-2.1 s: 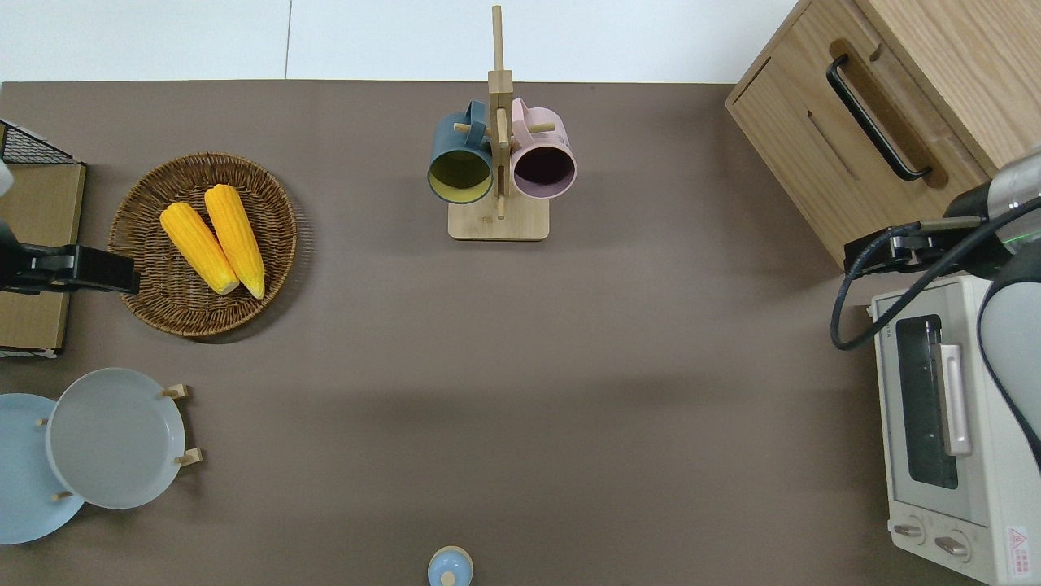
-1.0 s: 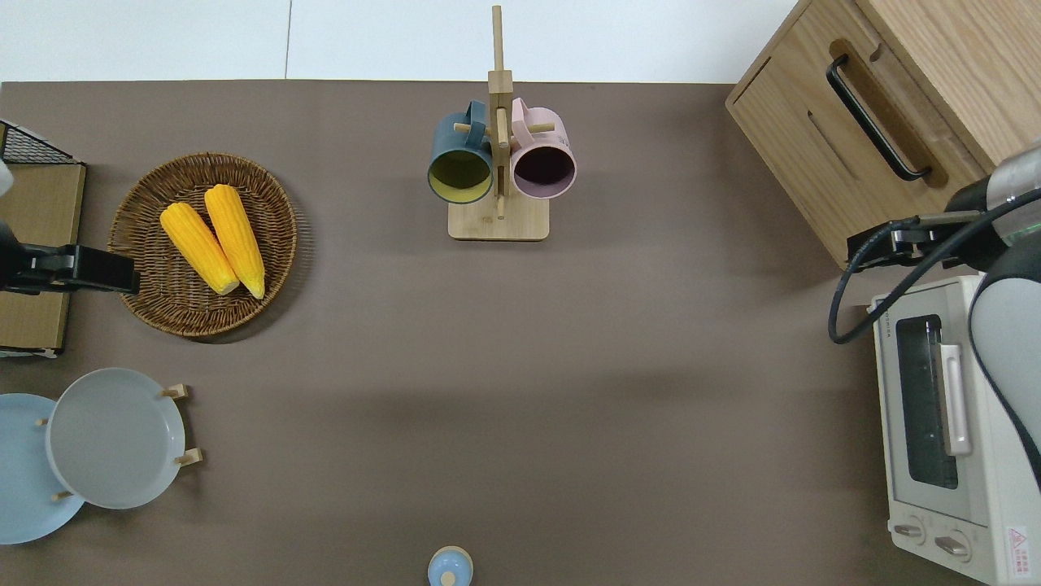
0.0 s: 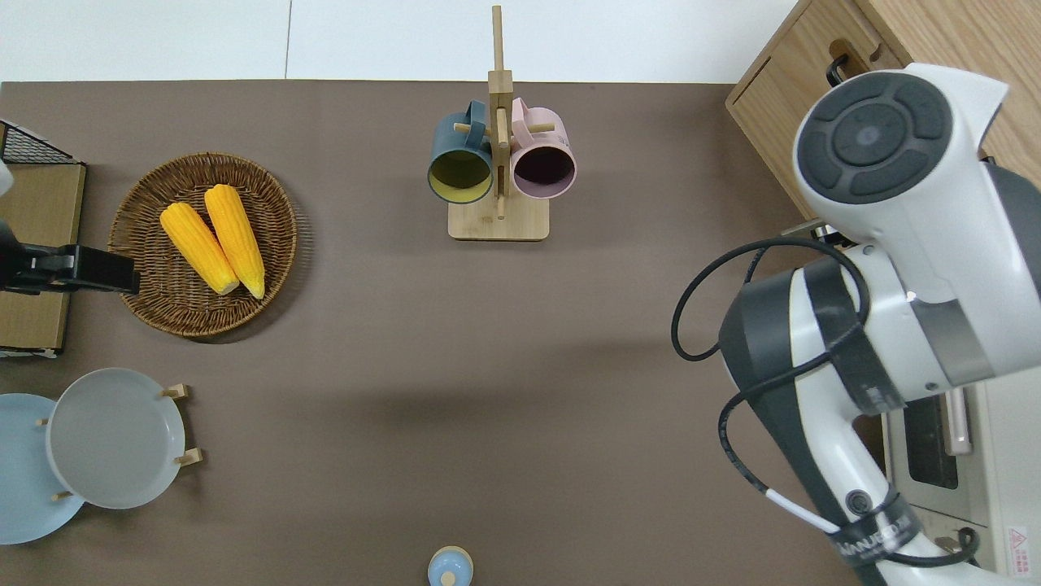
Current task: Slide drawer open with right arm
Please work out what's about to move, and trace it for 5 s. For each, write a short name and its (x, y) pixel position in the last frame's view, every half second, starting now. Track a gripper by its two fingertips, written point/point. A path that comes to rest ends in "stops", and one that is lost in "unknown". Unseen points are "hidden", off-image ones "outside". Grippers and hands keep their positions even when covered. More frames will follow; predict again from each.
wooden drawer with black handle: (976, 68) (976, 68) (976, 68) (976, 68) (976, 68) (976, 68) (976, 68) (976, 68) (953, 82) (920, 102) (886, 123)
robot's right gripper: (955, 205)/(858, 236) (943, 175)/(859, 212) (929, 163)/(858, 202) (923, 125)/(863, 168) (912, 104)/(856, 143) (896, 94)/(845, 133) (880, 90)/(837, 128) (880, 91)/(858, 112) (870, 100)/(862, 109) (827, 125)/(819, 133) (777, 158)/(770, 165)

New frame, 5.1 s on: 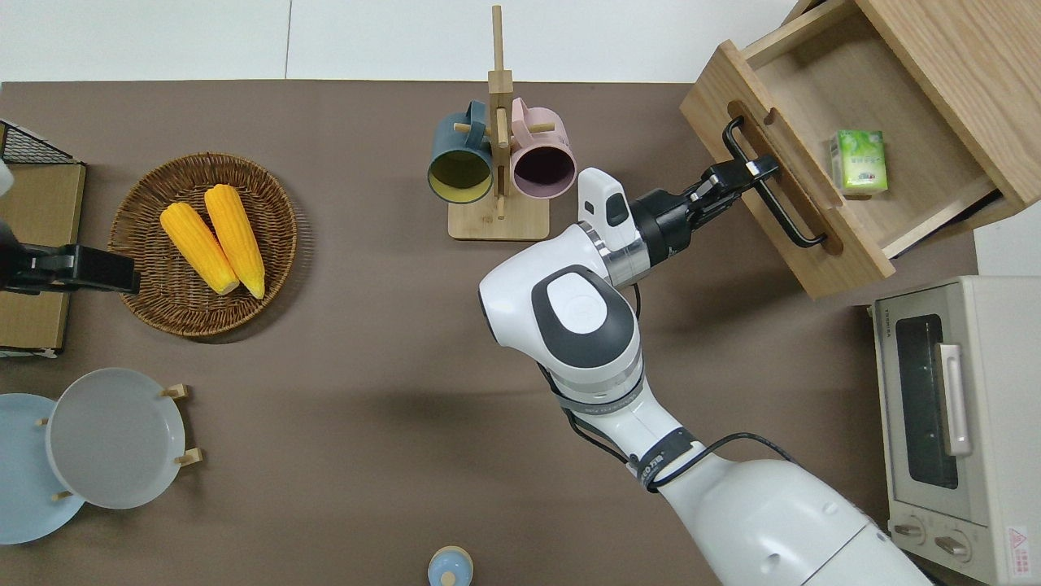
wooden drawer with black handle: (882, 125) (853, 142) (824, 160) (805, 171) stops
small green carton: (859, 163) (833, 179) (806, 196) (788, 207) (787, 208) (786, 208) (786, 208) (786, 208) hidden (786, 208) (786, 208)
robot's right gripper: (772, 161)/(766, 168) (727, 189)/(721, 196) (699, 205)/(694, 211) (693, 210)/(688, 216) (700, 199)/(675, 224) (686, 215)/(653, 235) (663, 225)/(614, 244) (687, 247)/(611, 259) (793, 254)/(699, 247) (964, 246)/(865, 241) (979, 254)/(891, 251)

